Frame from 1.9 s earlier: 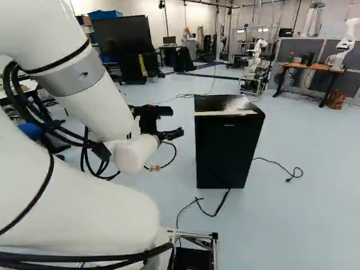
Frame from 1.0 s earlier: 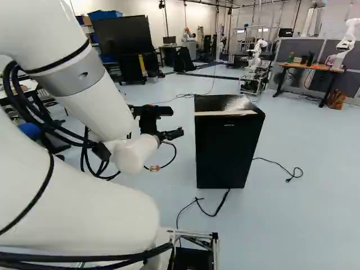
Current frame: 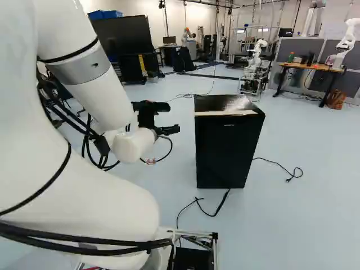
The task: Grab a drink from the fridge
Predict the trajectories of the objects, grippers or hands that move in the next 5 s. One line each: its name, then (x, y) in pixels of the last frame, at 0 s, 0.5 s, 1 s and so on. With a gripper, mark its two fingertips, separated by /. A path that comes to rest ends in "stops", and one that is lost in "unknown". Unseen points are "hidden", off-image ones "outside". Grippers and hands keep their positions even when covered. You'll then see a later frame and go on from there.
gripper: (178, 126)/(152, 116) (175, 122)/(148, 114) (172, 120)/(145, 113) (171, 124)/(147, 118) (177, 130)/(157, 122) (183, 134)/(166, 124) (187, 134)/(172, 123) (191, 133)/(176, 121) (194, 132)/(180, 120) (197, 130)/(184, 118) (201, 129)/(188, 117)

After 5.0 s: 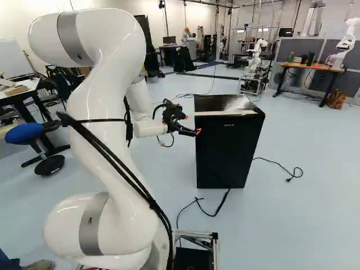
black mini fridge door: (226, 151) (226, 151) (226, 151) (227, 155) (230, 159) (231, 161) (234, 166) (239, 170) (245, 173) (253, 174) (263, 176)
red soda can: hidden hidden hidden hidden hidden hidden (236, 143) (241, 146) (246, 149) (253, 151) (260, 152)
black cord: (206, 207) (206, 207) (206, 207) (205, 209) (206, 212) (206, 213) (209, 213) (212, 213) (216, 215) (221, 219) (226, 223)
gripper: (201, 129)/(188, 117) (204, 128)/(191, 116) (209, 129)/(196, 116) (214, 135)/(203, 120) (221, 142)/(210, 126) (228, 152)/(218, 132) (236, 163)/(227, 140) (245, 175)/(240, 149) (256, 179)/(253, 151) (268, 179)/(266, 151) (279, 180)/(280, 151)

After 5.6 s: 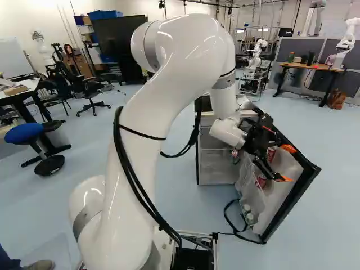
black mini fridge door: (274, 178) (280, 176) stops
black cord: (233, 228) (239, 228) stops
gripper: (293, 180)/(296, 151) (302, 181)/(307, 152) (304, 183)/(309, 154) (299, 183)/(299, 154) (291, 178)/(285, 149) (281, 170)/(269, 144) (274, 165)/(258, 142) (271, 165)/(254, 143) (269, 164)/(250, 144) stops

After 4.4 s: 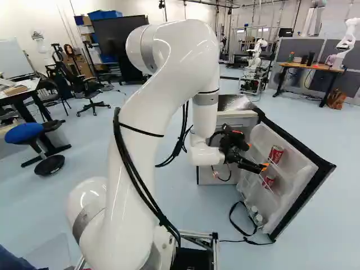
gripper: (269, 164)/(251, 145) (268, 163)/(250, 145) (267, 161)/(250, 144) (265, 160)/(249, 144) (264, 162)/(248, 147) (264, 162)/(248, 146) (268, 159)/(251, 143) (273, 159)/(256, 142) (281, 161)/(263, 143) (287, 163)/(270, 144) (286, 159)/(276, 148)

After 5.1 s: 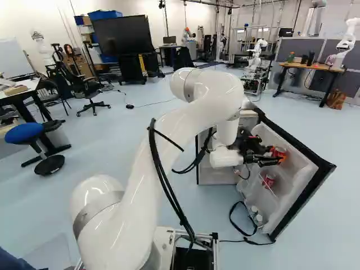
red soda can: (278, 155) (279, 152) (278, 153) (276, 152) (273, 149) (267, 146) (255, 144) (242, 138) (228, 129) (215, 119) (212, 116)
gripper: (286, 157)/(277, 149) (287, 155)/(278, 146) (286, 156)/(277, 146) (284, 155)/(275, 146) (281, 152)/(272, 143) (274, 150)/(265, 140) (261, 147)/(252, 139) (248, 139)/(238, 133) (234, 129)/(224, 125) (220, 119)/(210, 116) (218, 115)/(207, 113)

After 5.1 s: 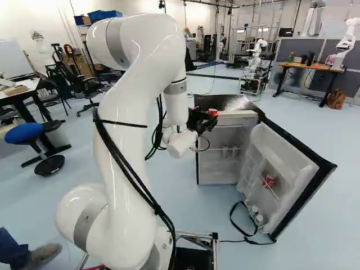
red soda can: (212, 116) (211, 118) (210, 117) (210, 111) (210, 104) stops
gripper: (218, 115)/(207, 113) (218, 116)/(206, 114) (217, 114)/(205, 113) (217, 109)/(205, 107) (217, 102)/(205, 100) (217, 100)/(204, 99) (217, 99)/(204, 98) (217, 99)/(205, 99) (217, 100)/(205, 100) (218, 100)/(204, 100) (221, 101)/(201, 99)

